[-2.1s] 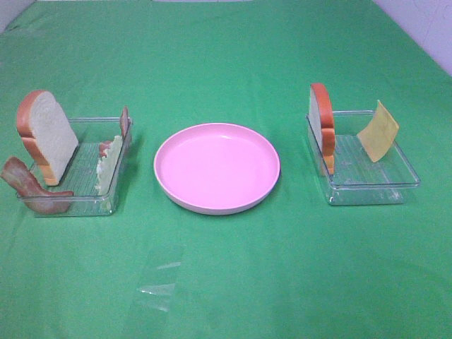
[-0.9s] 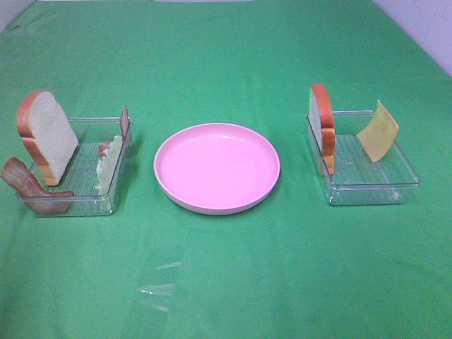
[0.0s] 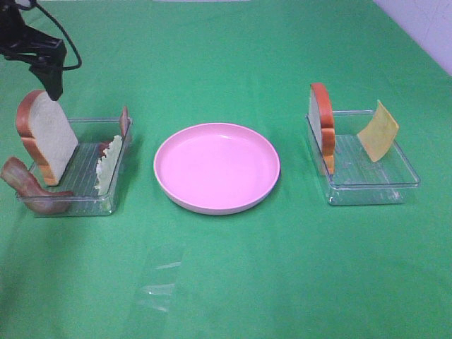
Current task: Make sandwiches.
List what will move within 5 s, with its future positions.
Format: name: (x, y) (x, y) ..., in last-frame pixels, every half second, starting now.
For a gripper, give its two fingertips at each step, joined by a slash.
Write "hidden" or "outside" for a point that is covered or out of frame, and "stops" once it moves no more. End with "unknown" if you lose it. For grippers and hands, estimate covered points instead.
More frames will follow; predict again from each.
white bread slice: (47, 137) (51, 138) (55, 139) (56, 138) (55, 135) (48, 94) (75, 34) (152, 37) (215, 113) (240, 148) (239, 150)
black robot gripper: (0, 93)/(55, 100) (16, 110)/(59, 116) (32, 127)/(63, 133) (38, 131)/(63, 137) (37, 127)/(60, 134) (29, 86)/(52, 92) (26, 41)/(49, 47) outside (196, 114)/(217, 110) (222, 149)/(242, 144) (221, 150)/(242, 146)

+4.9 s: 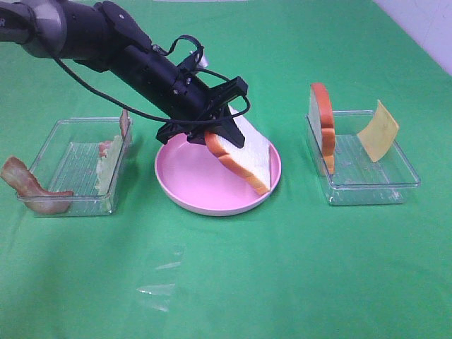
white bread slice: (239, 150) (239, 147) (219, 155) (215, 167) stops
pale green lettuce leaf: (109, 167) (109, 167) (109, 167) (109, 167) (109, 167) (109, 167) (109, 167) (109, 167) (109, 167) (109, 157) (137, 140)
black robot gripper: (221, 151)/(242, 147) (222, 148)/(242, 144) (184, 165)/(239, 150) (140, 120)/(201, 120) (73, 98)/(141, 108) (69, 130)/(133, 144) (81, 157)/(133, 171) (92, 165)/(125, 174) (101, 167)/(118, 172) (104, 155)/(112, 159) (131, 137)/(138, 140)

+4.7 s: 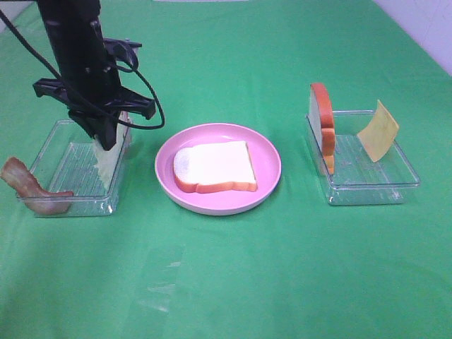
pale green lettuce leaf: (109, 150) (162, 132) (214, 115) (223, 132) (233, 148) (226, 157) (218, 164) stops
black robot gripper: (103, 146)/(110, 150) (156, 129)/(163, 131) (209, 112)/(215, 112) (215, 129)/(221, 128) (220, 146)/(227, 145) (204, 134)/(231, 139) (184, 117)/(235, 128) (134, 93)/(195, 101) (79, 68)/(148, 72) (75, 77)/(141, 80) (93, 105)/(147, 109)

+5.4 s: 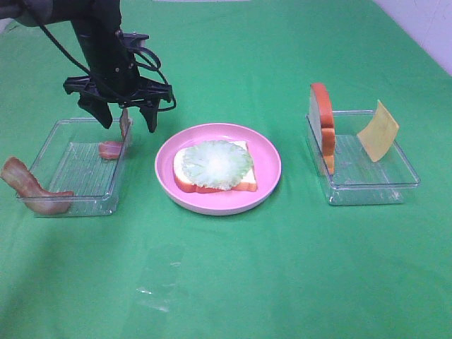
pink bacon strip: (119, 137) (119, 137) (119, 137) (130, 115) (169, 92) (238, 102) (269, 124) (252, 138) (236, 151) (229, 156) (225, 159)
black robot gripper: (107, 128)/(152, 132) (115, 129)/(144, 131) (123, 129)/(136, 130) (132, 103)/(137, 104) (165, 75)/(171, 74) (233, 85)/(239, 83) (262, 107)/(268, 105) (238, 119)/(244, 119) (214, 132)/(220, 133) (181, 121)/(202, 124) (137, 96)/(182, 104)

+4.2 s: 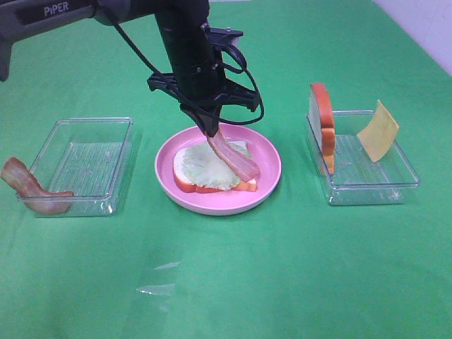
pink bacon strip: (232, 155) (228, 158) (224, 160) stops
reddish-brown bacon strip: (35, 190) (35, 190) (35, 190) (35, 190) (35, 190) (35, 190) (35, 190) (35, 190) (34, 191) (50, 162) (73, 123)
black robot gripper: (208, 136)/(213, 136) (163, 111)/(194, 116) (119, 86)/(175, 96) (76, 82)/(141, 93) (34, 119)/(78, 128) (0, 155)/(33, 163) (0, 167)/(40, 174) (0, 173)/(31, 179) (8, 177)/(22, 180) (31, 151)/(40, 153) (58, 115)/(66, 115)

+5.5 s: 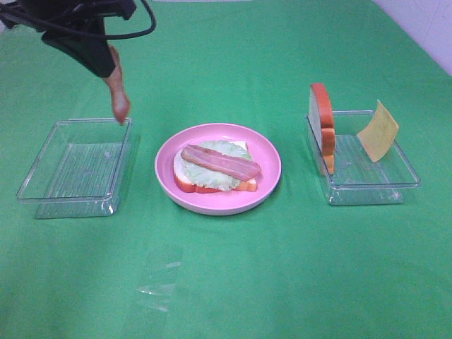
reddish-brown bacon strip: (116, 84) (157, 113) (198, 141) (220, 160) (209, 164) (206, 168) stops
black robot gripper: (103, 77)/(109, 76) (142, 106)/(148, 105) (180, 135)/(186, 135) (196, 154)/(201, 154) (173, 157)/(186, 160) (139, 134)/(199, 153) (52, 84)/(116, 95) (6, 78)/(56, 86) outside outside outside

